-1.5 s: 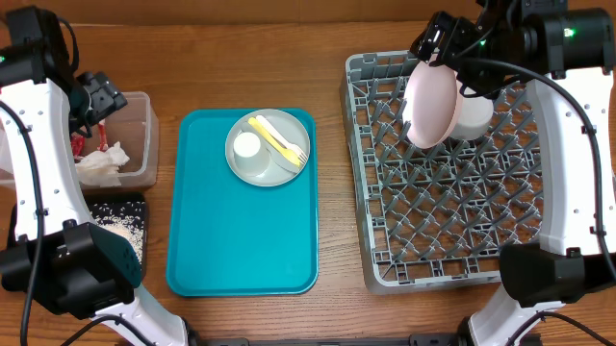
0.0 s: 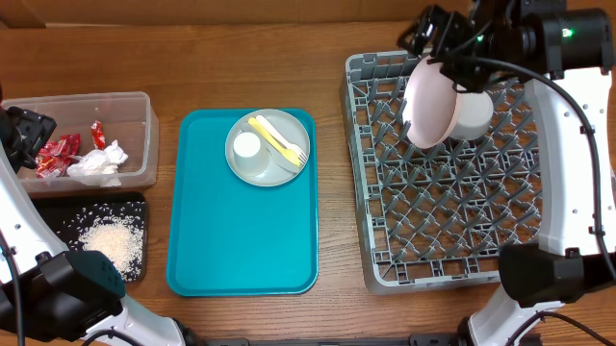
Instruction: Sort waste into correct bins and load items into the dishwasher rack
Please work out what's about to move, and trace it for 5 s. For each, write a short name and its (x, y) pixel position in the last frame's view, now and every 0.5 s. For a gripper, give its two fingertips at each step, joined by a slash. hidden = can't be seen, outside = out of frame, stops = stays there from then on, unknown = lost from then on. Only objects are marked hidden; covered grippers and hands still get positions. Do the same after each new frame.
white cup: (250, 152) (250, 152) (250, 152) hidden hidden hidden hidden hidden hidden (545, 134) (539, 142)
robot's right gripper: (396, 43)/(438, 68) (260, 94)/(313, 86) (232, 117)/(277, 107) (215, 146)/(258, 131) (228, 148)/(270, 136) (235, 150)/(265, 143) (244, 139)/(268, 134) (409, 9)/(442, 19) (565, 58)/(595, 78) (548, 111)/(572, 128) (538, 122)/(562, 138)

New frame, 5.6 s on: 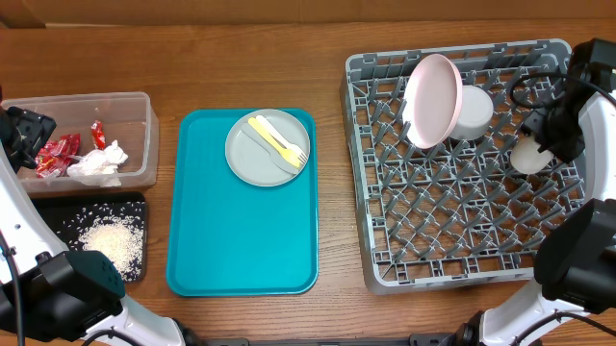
white cup: (531, 155) (522, 164) (519, 168) (518, 166) (517, 164) (517, 163) (518, 163) (521, 160) (522, 160) hidden (522, 160)
robot's right gripper: (527, 136)/(552, 152) (504, 137)/(543, 165) (516, 150)/(526, 156) (513, 162)/(514, 162) (526, 150)/(529, 152) (567, 157)/(571, 160) (541, 148)/(548, 154) (536, 139)/(543, 145) (489, 70)/(532, 95) (289, 101)/(331, 85) (267, 153)/(301, 135)

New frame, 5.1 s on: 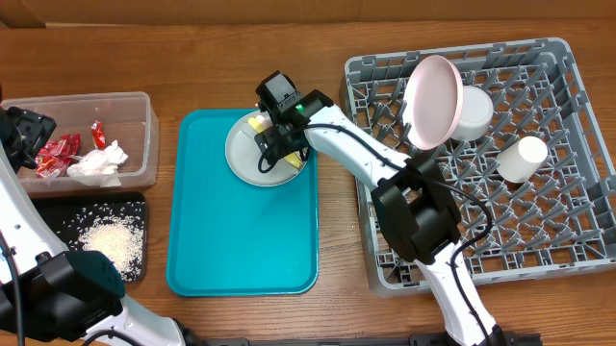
white plastic fork: (283, 139) (283, 140) (283, 140) (283, 141) (297, 126) (353, 93) (385, 99) (369, 113) (360, 120) stops
robot's right gripper: (269, 151)/(300, 135) (276, 146)/(292, 138) (280, 147)/(290, 142) (285, 148)/(288, 146) (284, 134)/(285, 133) (372, 85)/(372, 85) (378, 103)/(379, 103) (350, 111)/(386, 108) (313, 113)/(349, 107) (262, 144)/(290, 131) (278, 157)/(301, 148)

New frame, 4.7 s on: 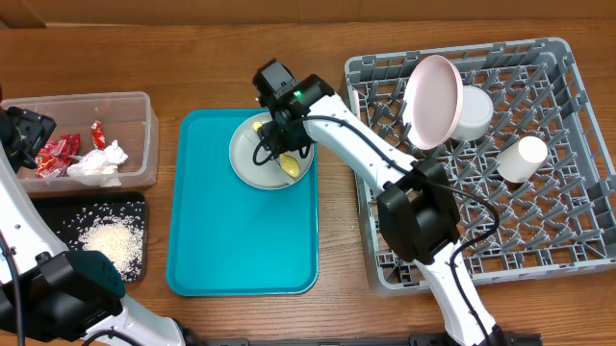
yellow plastic spoon: (277, 150) (277, 150) (278, 149) (306, 123) (334, 97) (356, 87) (367, 105) (365, 121) stops
robot's right gripper: (272, 151)/(298, 140) (281, 162)/(303, 153) (282, 163)/(298, 156) (286, 163)/(291, 161) (291, 136)/(292, 136) (381, 98)/(383, 98) (366, 116)/(378, 116) (322, 109)/(352, 108) (243, 151)/(277, 134) (259, 166)/(285, 155) (271, 163)/(275, 162)

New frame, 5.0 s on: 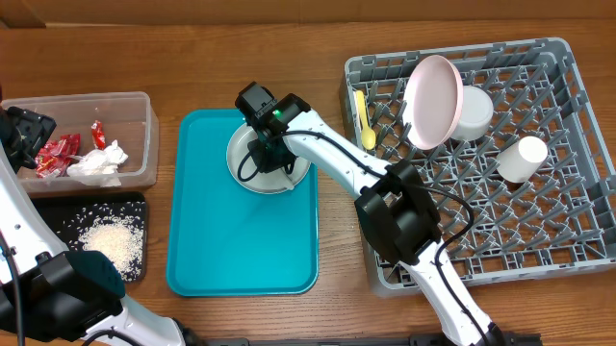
grey plastic knife: (270, 161) hidden hidden (371, 111) (371, 118) hidden (371, 120) (371, 120) (371, 120) hidden (371, 120)
grey plate: (269, 155) (271, 157) (271, 157) (271, 157) (271, 157) (271, 157) (271, 157) (267, 159) (262, 162) (362, 116) (435, 133)
robot's right gripper: (271, 163)/(275, 162) (279, 149)/(280, 148) (380, 85)/(381, 85) (369, 108)/(376, 108) (332, 106)/(366, 107) (289, 150)/(321, 157) (277, 183)/(307, 196) (284, 188)/(298, 195) (297, 182)/(297, 182) (410, 117)/(410, 117) (497, 156)/(497, 156)

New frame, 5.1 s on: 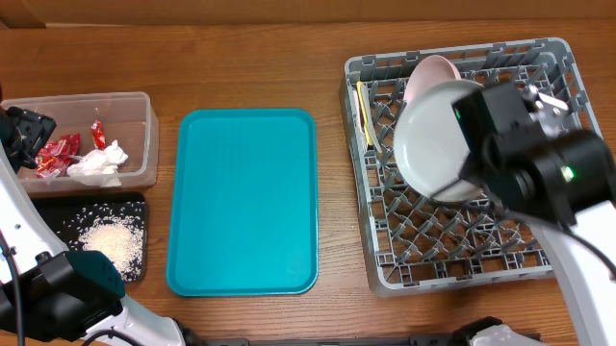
grey plate: (447, 140) (466, 167) (473, 184) (462, 191) (456, 200) stops
robot's right gripper: (506, 167)/(506, 167) (532, 207)/(532, 207) (518, 203)/(518, 203) (512, 202)/(513, 202) (457, 181)/(515, 200) (455, 135)/(518, 161) (575, 208)/outside (572, 213)/outside outside (521, 175)/(565, 204) (471, 185)/(513, 195)

